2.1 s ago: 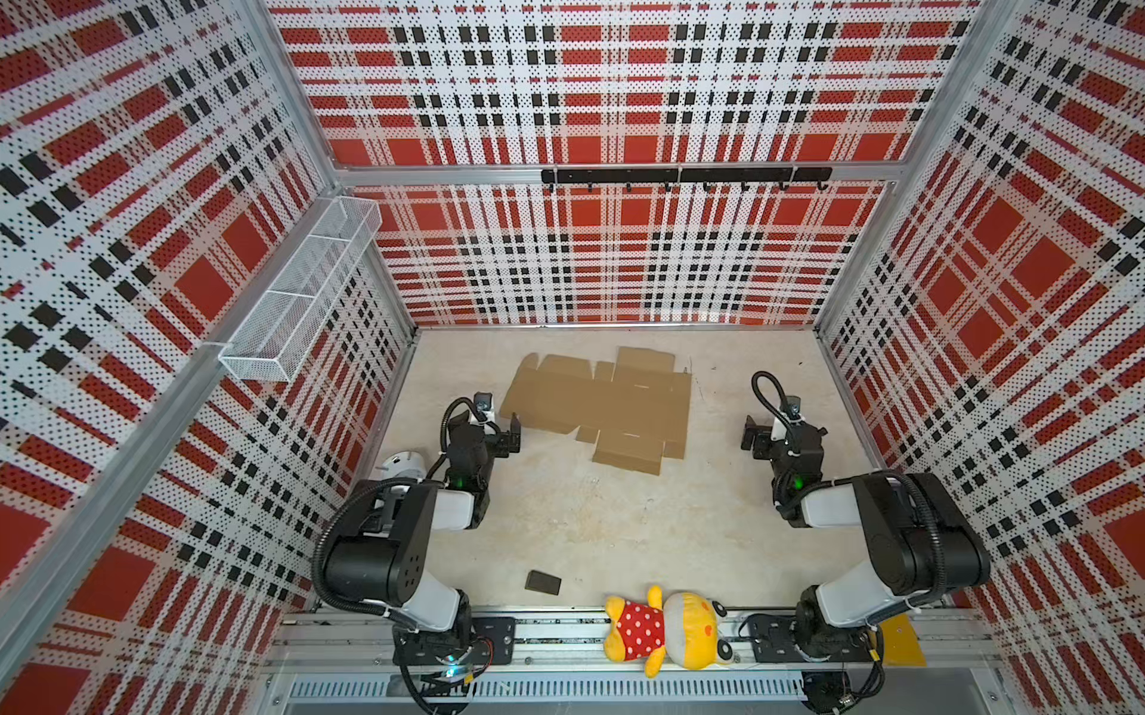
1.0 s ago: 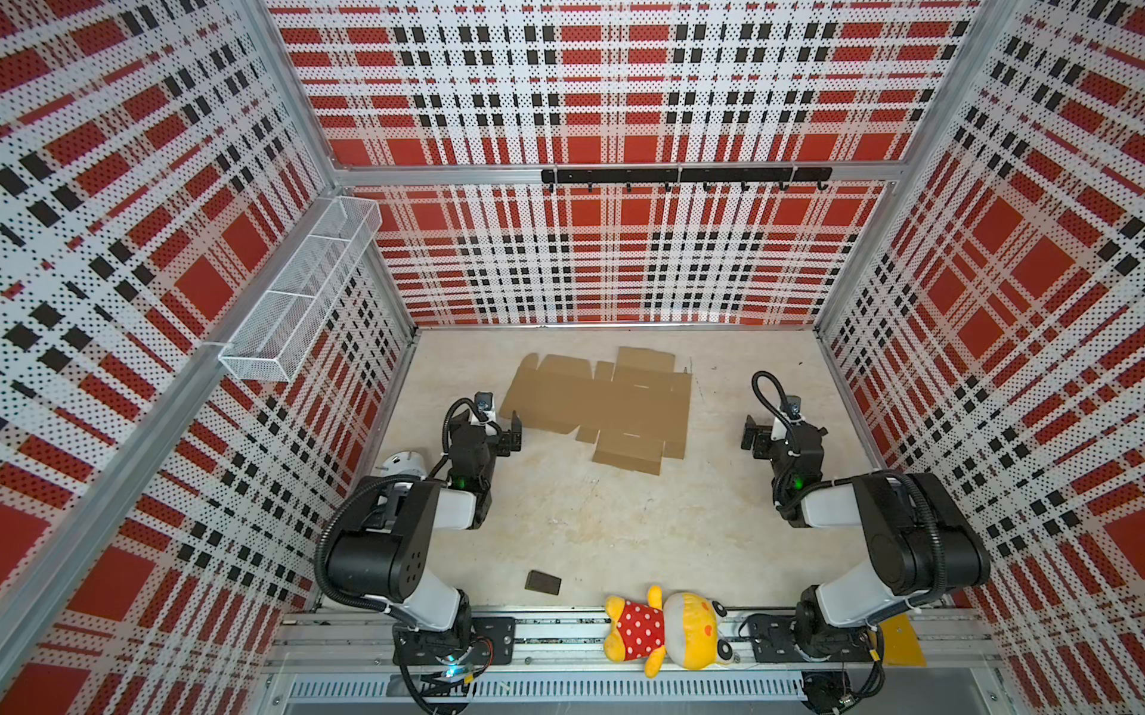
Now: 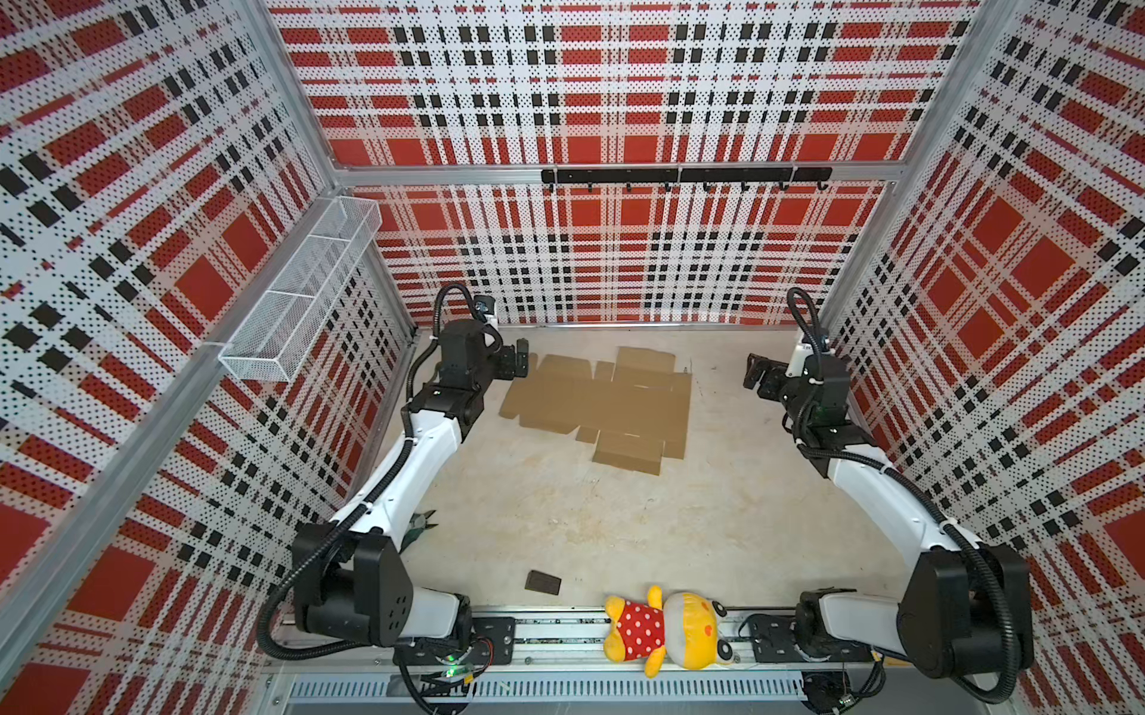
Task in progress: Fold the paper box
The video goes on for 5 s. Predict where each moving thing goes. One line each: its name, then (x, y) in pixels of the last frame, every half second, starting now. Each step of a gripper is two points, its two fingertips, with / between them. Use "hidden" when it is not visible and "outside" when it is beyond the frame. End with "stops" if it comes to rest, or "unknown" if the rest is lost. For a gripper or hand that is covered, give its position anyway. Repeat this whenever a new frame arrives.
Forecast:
brown cardboard box blank: (605, 406) (605, 406) (605, 406) (608, 407) (613, 408) (618, 409) (627, 412) (649, 406) (658, 416) (652, 435) (648, 439)
robot's left gripper: (475, 339)/(521, 343) (479, 382)/(519, 378) (499, 384)/(533, 376) (501, 399)/(534, 389) (516, 401)/(547, 391) (522, 409)/(553, 398) (526, 420)/(557, 408) (511, 391)/(546, 383) (496, 374)/(532, 370) (501, 379)/(535, 379) (513, 382)/(546, 386)
robot's right gripper: (750, 358)/(792, 367) (696, 385)/(728, 398) (682, 400)/(707, 416) (677, 407)/(699, 424) (673, 403)/(690, 419) (677, 402)/(690, 413) (696, 414)/(699, 416) (714, 403)/(714, 403) (708, 366)/(708, 366) (685, 363)/(685, 363) (668, 372)/(668, 372)

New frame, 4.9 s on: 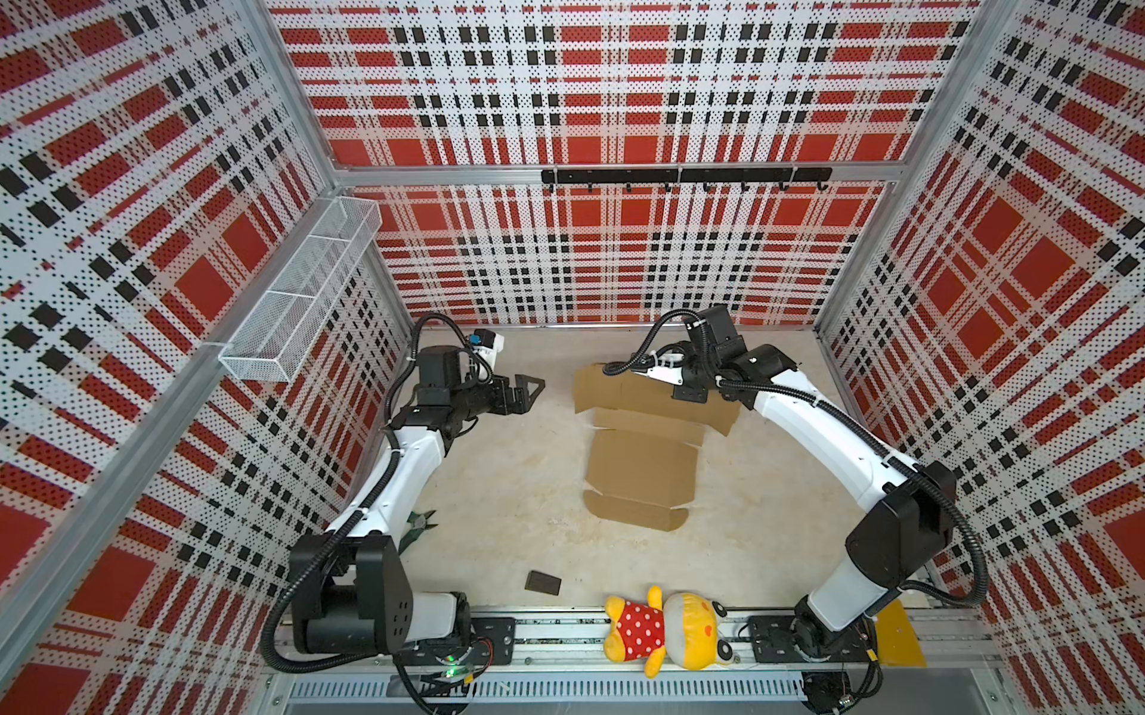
brown cardboard box blank: (648, 438) (648, 442) (644, 449) (641, 456) (641, 458) (641, 458) (639, 458) (635, 454) (635, 451) (630, 442) (623, 431)
robot's left gripper: (510, 380)/(543, 384) (531, 402)/(562, 407) (565, 379)/(574, 379) (598, 381)/(598, 381) (600, 387)/(600, 387) (614, 395)/(614, 395) (623, 402)/(623, 402) (627, 397)/(627, 397) (602, 403)/(602, 403) (572, 398)/(573, 398) (563, 396)/(563, 396)

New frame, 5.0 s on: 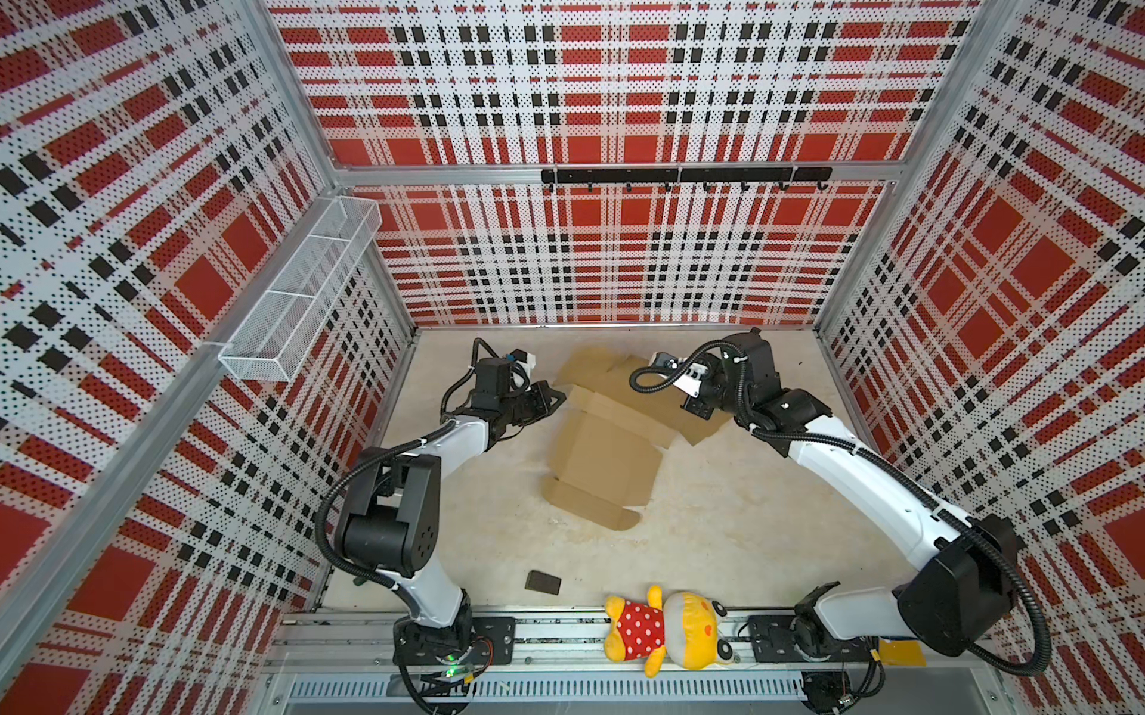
brown cardboard box blank: (623, 431) (617, 422) (611, 418) (607, 415) (602, 416) (598, 416) (598, 415) (598, 413) (598, 414) (599, 416) (607, 423)
robot's left gripper: (563, 396)/(563, 396) (559, 380)/(559, 380) (572, 384)/(572, 384) (580, 388)/(580, 388) (560, 384)/(560, 384) (552, 371)/(552, 371) (557, 370)/(557, 370) (574, 373)/(574, 373) (583, 382)/(583, 382) (587, 391)/(587, 391) (587, 393)/(587, 393)

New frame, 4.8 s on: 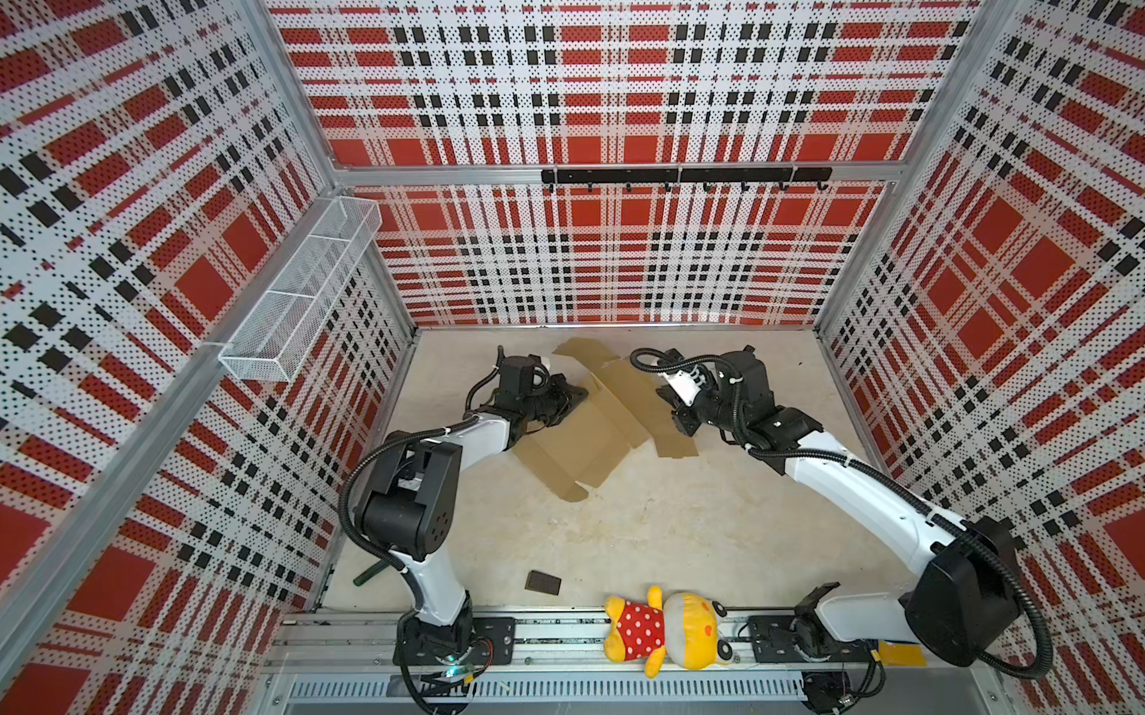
brown cardboard box blank: (599, 416) (620, 432) (642, 453) (653, 469) (658, 462) (659, 447) stops
robot's left gripper: (587, 393)/(587, 393) (580, 383)/(581, 382) (534, 371)/(545, 368) (544, 384)/(564, 401) (568, 393)/(577, 421) (565, 390)/(571, 421) (564, 384)/(564, 414) (590, 393)/(588, 409) (603, 388)/(603, 402) (611, 389)/(614, 405) (619, 391)/(622, 404)

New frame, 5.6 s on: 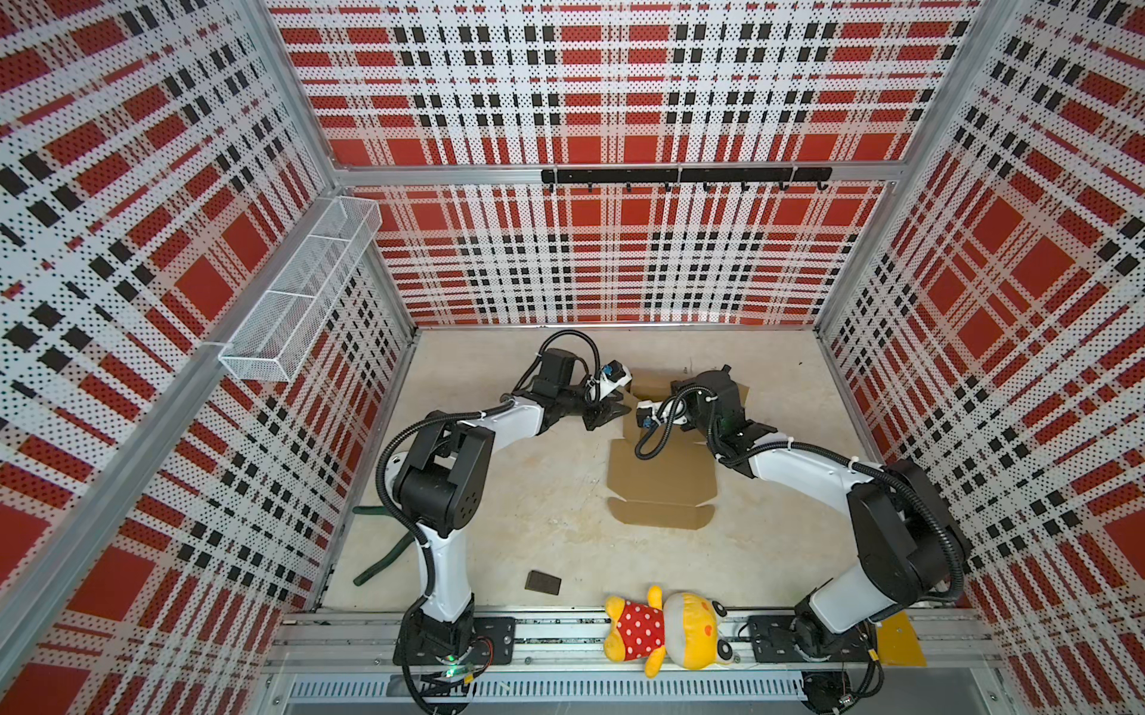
brown cardboard box blank: (666, 447) (670, 447) (671, 450) (671, 450) (671, 450) (672, 450) (677, 449) (679, 451) (671, 453) (659, 456) (654, 469)
robot's left gripper: (626, 398)/(630, 410) (632, 402)/(639, 412) (635, 407)/(644, 417) (634, 406)/(643, 416) (637, 405)/(646, 413) (639, 405)/(646, 410) (644, 401)/(652, 406) (650, 397)/(655, 400) (657, 401)/(661, 404) (640, 400)/(644, 404) (637, 414)/(641, 418)
robot's right gripper: (672, 385)/(672, 385) (674, 387)/(674, 387) (678, 392)/(678, 392) (678, 393)/(678, 393) (679, 394)/(679, 394) (680, 394)/(680, 394) (684, 393)/(684, 393) (688, 391)/(688, 391) (676, 425)/(674, 403) (674, 425)/(692, 393) (651, 390)/(676, 380)

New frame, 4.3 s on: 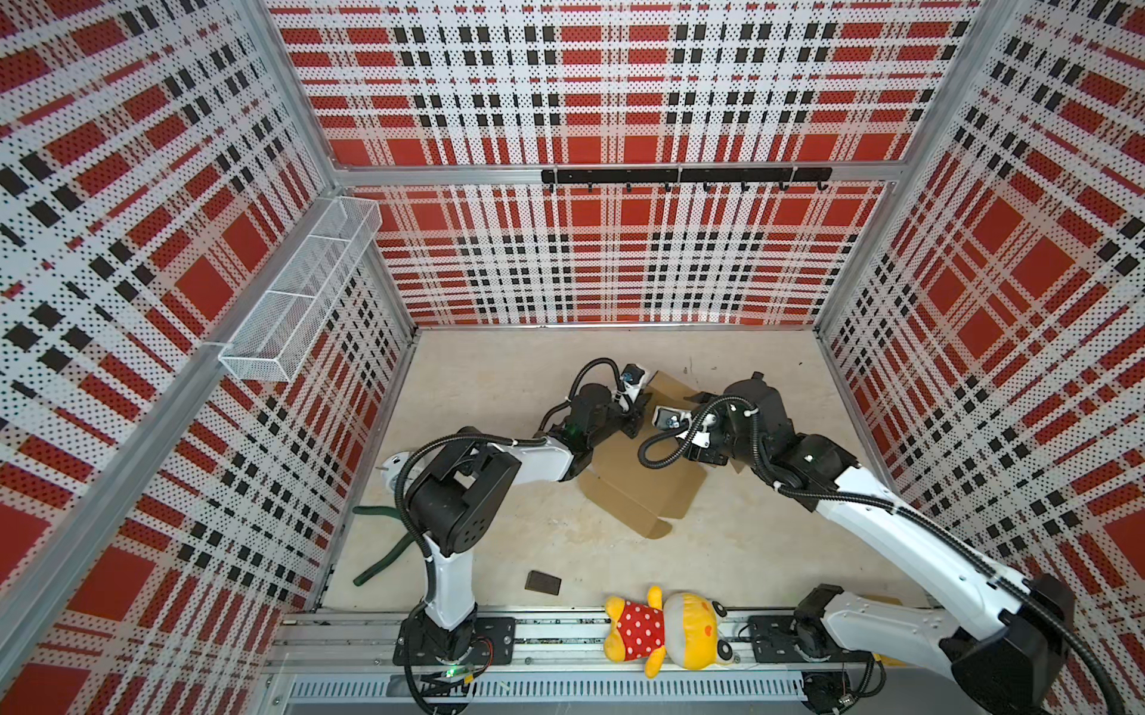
brown cardboard box blank: (660, 450) (656, 464) (652, 477) (651, 485) (655, 489) stops
robot's left gripper: (648, 392)/(652, 395) (635, 414)/(638, 418) (639, 421)/(642, 425) (643, 420)/(647, 424) (645, 431)/(649, 436) (646, 430)/(652, 436) (649, 428)/(656, 437) (655, 429)/(660, 434) stops
robot's right gripper: (677, 434)/(686, 401) (657, 393)/(683, 375) (648, 391)/(671, 386) (646, 398)/(664, 396) (642, 402)/(658, 399) (645, 407)/(661, 405) stops

